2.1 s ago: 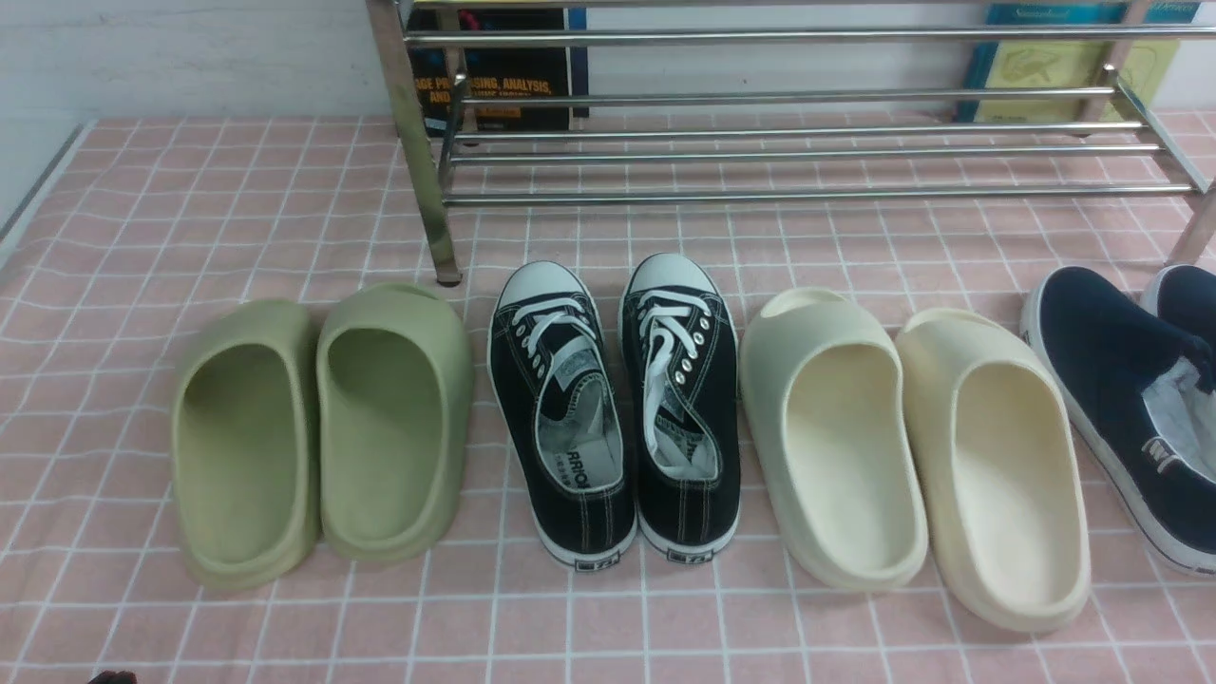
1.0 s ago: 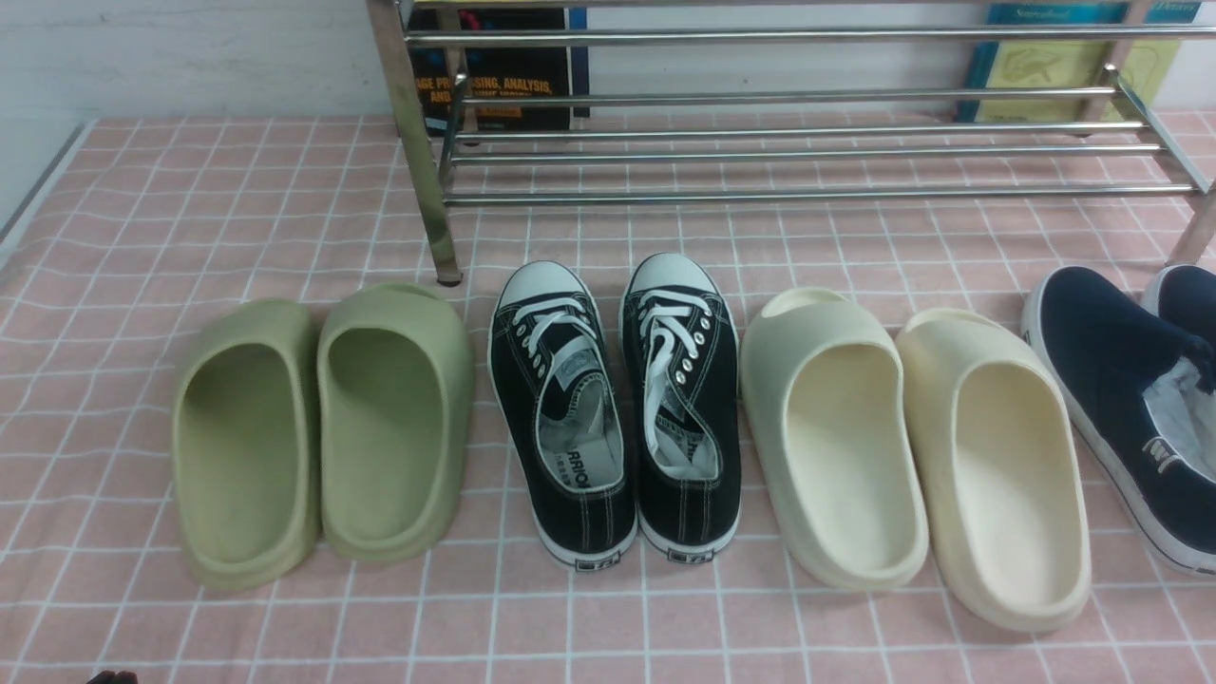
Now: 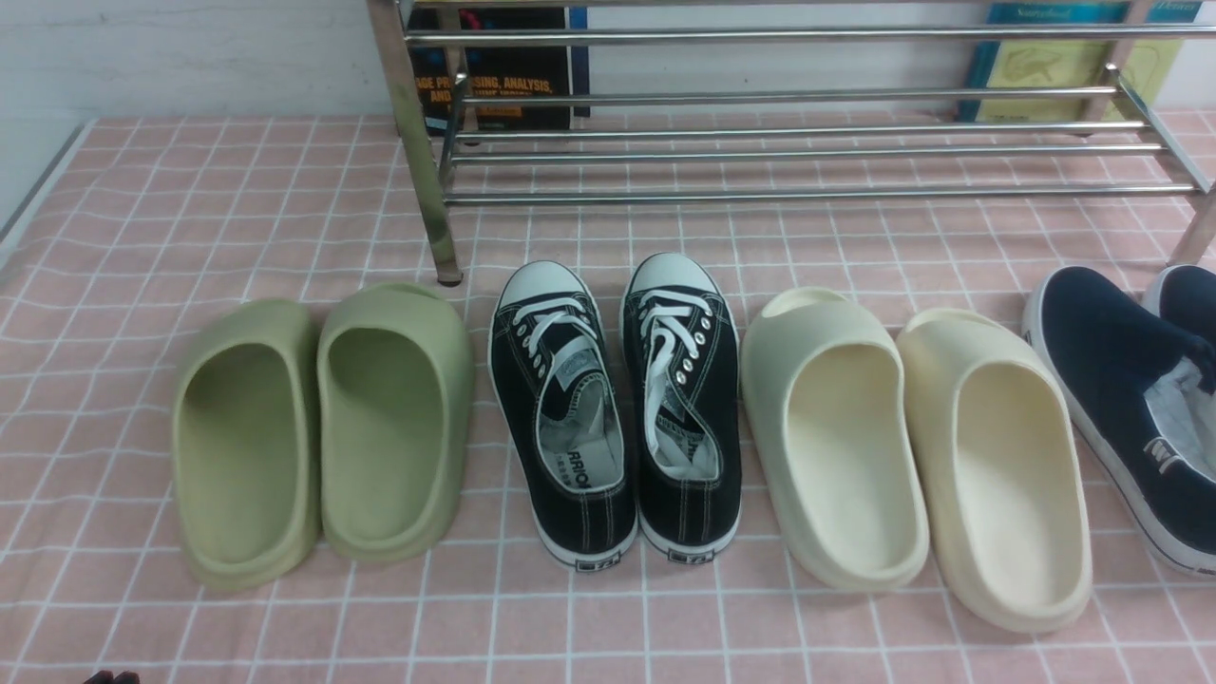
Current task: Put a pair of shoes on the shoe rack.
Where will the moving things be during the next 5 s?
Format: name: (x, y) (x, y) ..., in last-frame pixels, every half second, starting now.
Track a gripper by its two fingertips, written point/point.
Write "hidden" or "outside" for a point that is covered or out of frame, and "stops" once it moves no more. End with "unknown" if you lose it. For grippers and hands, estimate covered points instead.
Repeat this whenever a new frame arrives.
navy canvas shoe: (1136, 405) (1136, 405) (1136, 405) (1136, 405) (1138, 407) (1133, 244) (1035, 162) (995, 155) (969, 150) stops
robot's right gripper: outside outside outside (1173, 428)/outside (1136, 462)/(1146, 461) (1134, 283)/(1140, 282) (985, 180)/(990, 179) (929, 169)/(936, 169) (952, 93)/(1000, 84) outside outside

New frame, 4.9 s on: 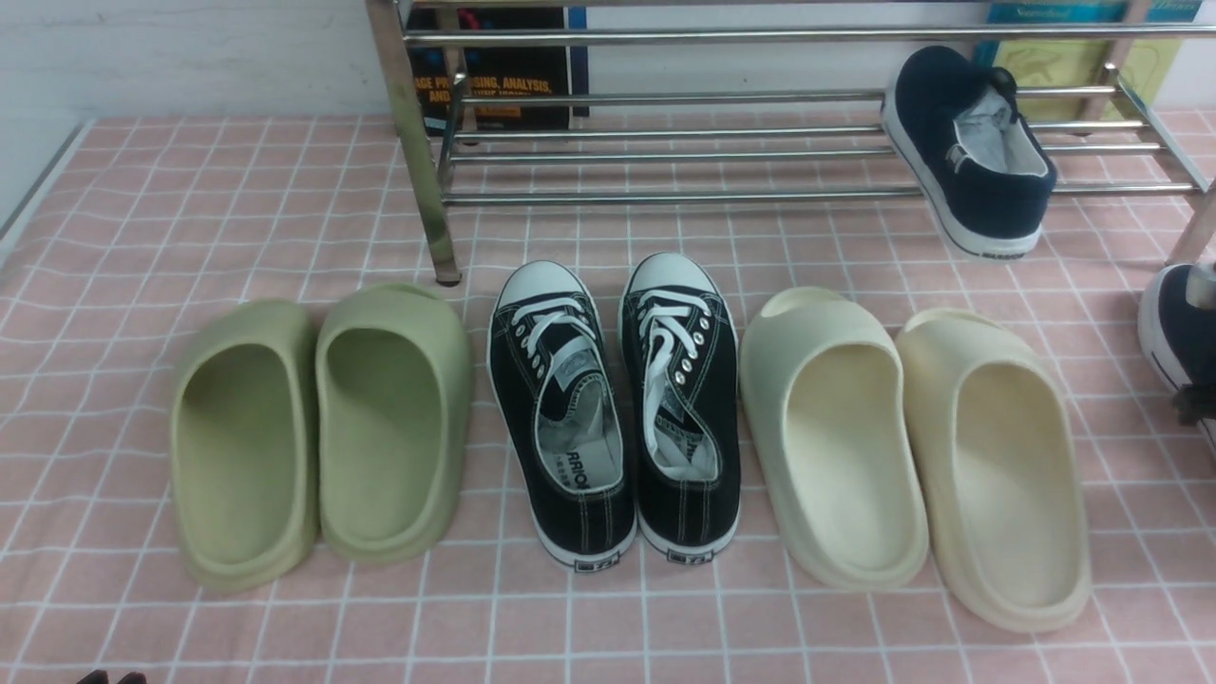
navy canvas shoe: (1188, 346) (1171, 254) (1155, 163) (1110, 140) (1090, 149) (1087, 155) (1087, 156) (1080, 146) (1071, 134) stops
robot's right gripper: outside (1196, 374)/(1201, 374) (1187, 214)/(1192, 213) (1082, 178)/(1086, 177) (1068, 170)/(1117, 162) outside (1182, 328)/(1182, 328) (1122, 272)/(1122, 272) (1107, 246)/(1116, 249) (1097, 249)/(1139, 259) outside

